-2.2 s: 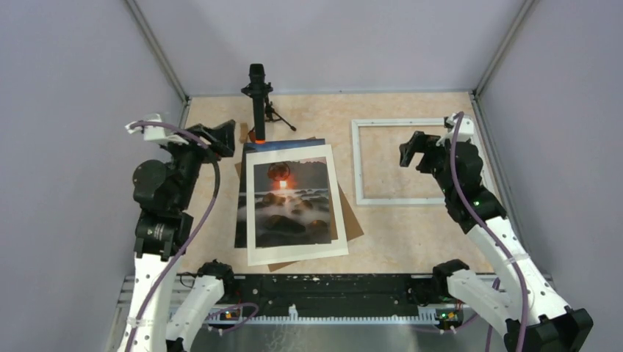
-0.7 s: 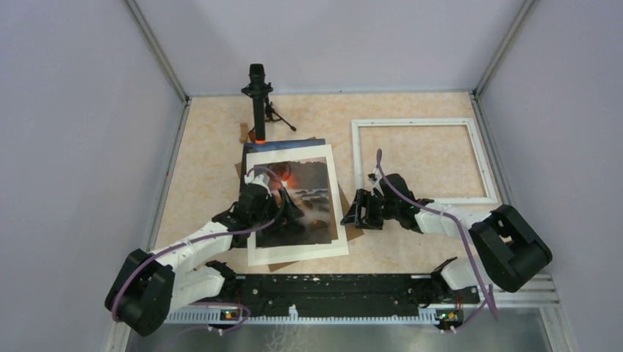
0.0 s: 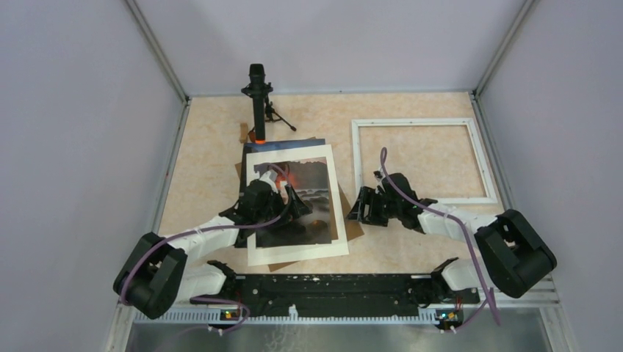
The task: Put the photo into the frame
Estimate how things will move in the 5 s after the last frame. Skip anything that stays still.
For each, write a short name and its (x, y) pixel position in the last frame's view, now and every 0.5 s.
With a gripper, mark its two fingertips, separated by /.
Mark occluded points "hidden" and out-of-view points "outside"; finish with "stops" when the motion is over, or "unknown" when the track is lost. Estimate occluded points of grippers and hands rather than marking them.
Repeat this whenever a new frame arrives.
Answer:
robot's right gripper: (347, 217)/(362, 220) (345, 215)/(358, 220) (344, 210)/(354, 217) (351, 210)/(355, 219) (353, 203)/(363, 210) (351, 211)/(363, 218) (348, 210)/(357, 218) (349, 200)/(350, 210) (347, 200)/(347, 215) (349, 200)/(361, 208) (354, 216)/(363, 220)

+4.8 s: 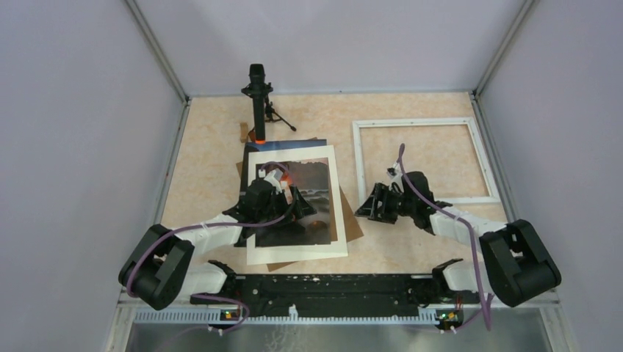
clear acrylic sheet: (294, 202) (294, 202) (294, 202) (294, 202) (300, 202) (321, 197) (358, 185) (375, 183) (375, 183) (382, 180) (402, 172)
robot's left gripper: (297, 218)/(315, 211) (297, 218)/(315, 211) (297, 218)/(315, 212) (298, 218)/(316, 213) (301, 216)/(319, 212) (297, 215)/(315, 215) (299, 213)/(317, 213) (318, 215)/(333, 208) (320, 213)/(335, 204) (313, 201)/(331, 199) (322, 200)/(339, 196)
robot's right gripper: (356, 212)/(367, 216) (347, 211)/(354, 214) (341, 184)/(347, 188) (333, 172)/(339, 175) (330, 177)/(331, 178) (354, 174)/(354, 174) (397, 161)/(398, 161) (392, 176)/(392, 177) (364, 187)/(374, 194) (354, 195)/(371, 200) (398, 162)/(415, 176)

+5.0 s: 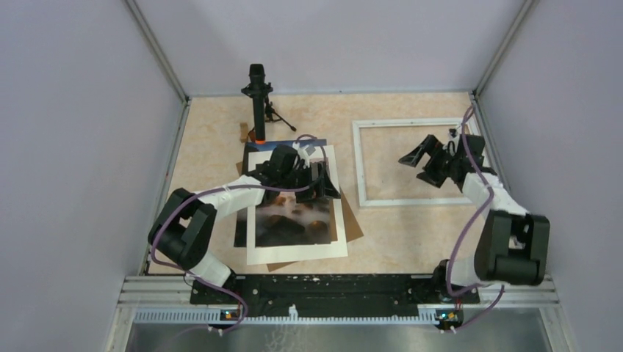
clear acrylic sheet: (403, 171) (403, 171) (403, 171) (403, 171) (406, 166) (410, 162) (413, 162) stops
robot's right gripper: (400, 160)/(416, 175) (402, 154)/(411, 170) (394, 147)/(397, 161) (391, 146)/(391, 152) (408, 141)/(408, 141) (439, 142)/(440, 142) (455, 147)/(455, 148) (462, 151)/(462, 152) (467, 153)/(467, 153) (470, 155)/(470, 155) (468, 158)/(468, 159)

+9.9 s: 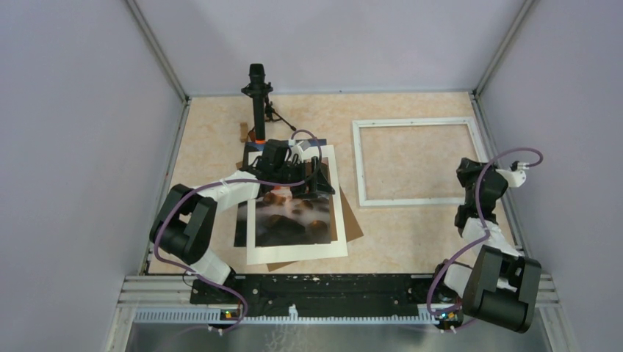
clear acrylic sheet: (419, 161) (419, 159) (422, 152) (426, 145) (426, 140) (423, 142) (415, 157) (417, 159) stops
robot's left gripper: (319, 196)/(334, 191) (319, 196)/(334, 191) (319, 196)/(334, 191) (321, 197)/(336, 191) (324, 198)/(340, 192) (333, 186)/(348, 178) (348, 181)/(358, 165) (365, 178)/(369, 163) (368, 173)/(369, 168) (374, 181)/(374, 181) (373, 186)/(373, 186)
robot's right gripper: (466, 159)/(466, 159) (465, 151)/(465, 151) (462, 141)/(463, 141) (469, 93)/(469, 93) (434, 53)/(434, 53) (459, 87)/(459, 87) (453, 146)/(453, 146) (459, 154)/(459, 155) (462, 164)/(462, 164) (466, 171)/(466, 171) (460, 169)/(460, 170)

